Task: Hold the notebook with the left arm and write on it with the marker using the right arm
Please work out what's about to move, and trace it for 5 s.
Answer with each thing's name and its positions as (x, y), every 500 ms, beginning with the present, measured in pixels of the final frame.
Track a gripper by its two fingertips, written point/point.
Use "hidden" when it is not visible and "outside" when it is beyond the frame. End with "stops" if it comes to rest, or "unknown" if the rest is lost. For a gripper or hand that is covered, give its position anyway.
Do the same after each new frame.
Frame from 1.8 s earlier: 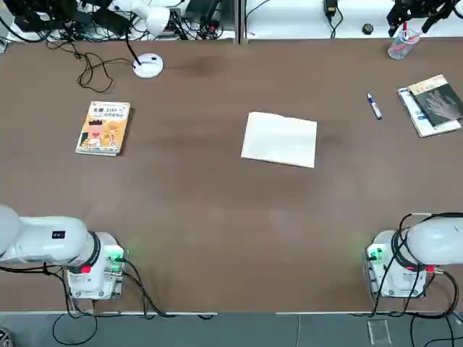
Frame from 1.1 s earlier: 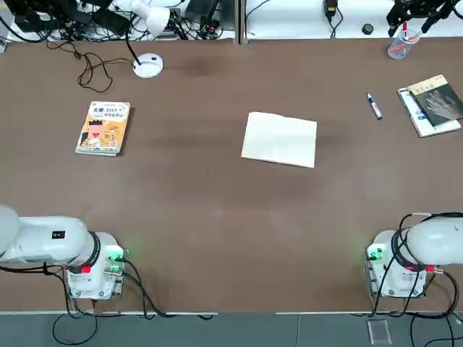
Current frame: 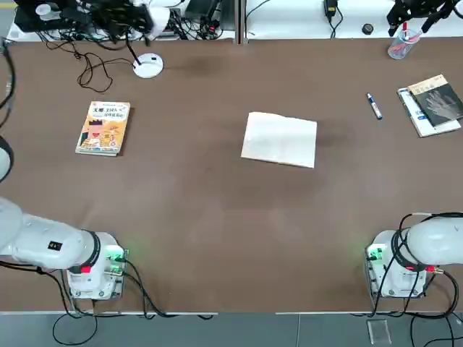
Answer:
left gripper: (116, 42)/(148, 43) (159, 56)/(191, 56) (185, 73)/(217, 72) (212, 90)/(242, 89) (226, 104)/(254, 104) (237, 118)/(262, 118) (240, 124)/(265, 124) (244, 128)/(267, 128) (245, 132)/(268, 132) (242, 133)/(265, 132) (241, 133)/(263, 133)

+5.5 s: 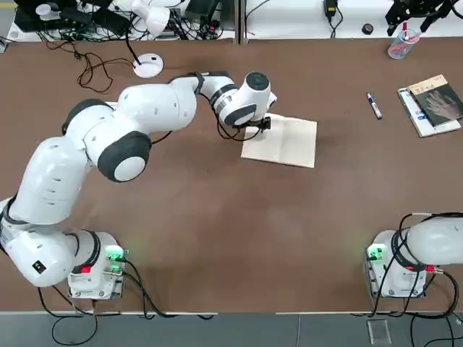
right gripper: (390, 35)/(422, 32) (390, 35)/(422, 32) (389, 35)/(422, 32) (389, 35)/(422, 32) (389, 35)/(422, 32) (389, 36)/(422, 32) (391, 40)/(422, 34) (394, 48)/(421, 39) (394, 62)/(418, 53) (388, 75)/(409, 67) (378, 87)/(397, 80)

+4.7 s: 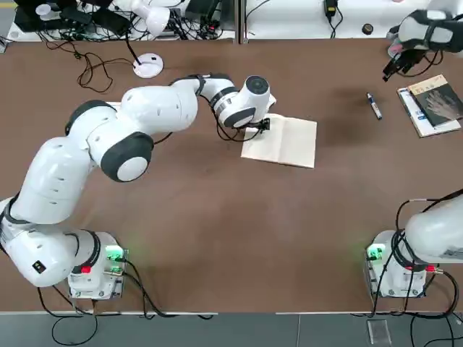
blue and white marker: (374, 106) (374, 106) (374, 106) (374, 106) (374, 106) (374, 106) (374, 106) (377, 106) (377, 106) (374, 106) (353, 113)
right gripper: (385, 80)/(404, 72) (374, 91)/(392, 85) (369, 99)/(386, 93) (368, 103)/(385, 97) (367, 106)/(383, 101) (366, 109)/(383, 103) (368, 108)/(380, 103) (373, 105)/(378, 102) (373, 105)/(378, 102) (370, 106)/(376, 103) (349, 110)/(355, 108)

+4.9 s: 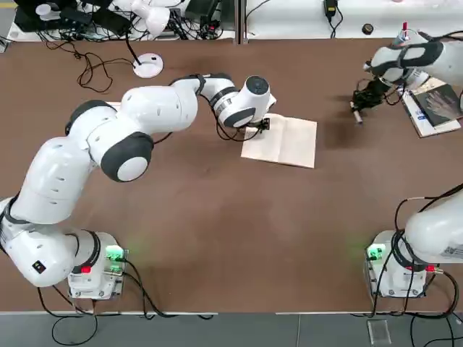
blue and white marker: (356, 114) (341, 109) (328, 113) (316, 127) (312, 140) (312, 147) (312, 148) (312, 147) (314, 147) (314, 150) (314, 152)
right gripper: (352, 111)/(358, 108) (337, 105)/(344, 106) (323, 109)/(329, 114) (310, 125)/(314, 131) (305, 140)/(307, 145) (305, 147)/(308, 152) (305, 147)/(307, 152) (305, 145)/(308, 151) (307, 145)/(310, 151) (307, 148)/(309, 154) (307, 151)/(309, 156)

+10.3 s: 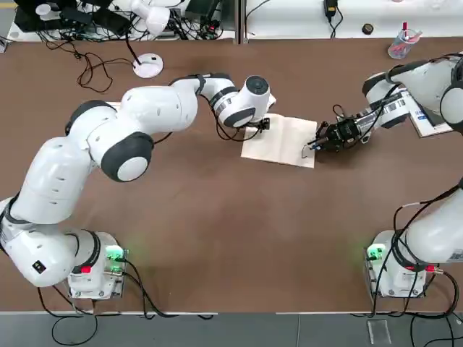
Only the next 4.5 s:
blue and white marker: (314, 146) (314, 146) (314, 146) (313, 146) (310, 147) (306, 149) (305, 149) (308, 139) (325, 127) (353, 121)
right gripper: (307, 144)/(310, 149) (307, 144)/(310, 149) (307, 144)/(310, 150) (306, 144)/(309, 150) (303, 146)/(306, 151) (299, 147)/(302, 153) (298, 147)/(301, 153) (300, 138)/(303, 143) (319, 125)/(325, 129) (348, 118)/(355, 120)

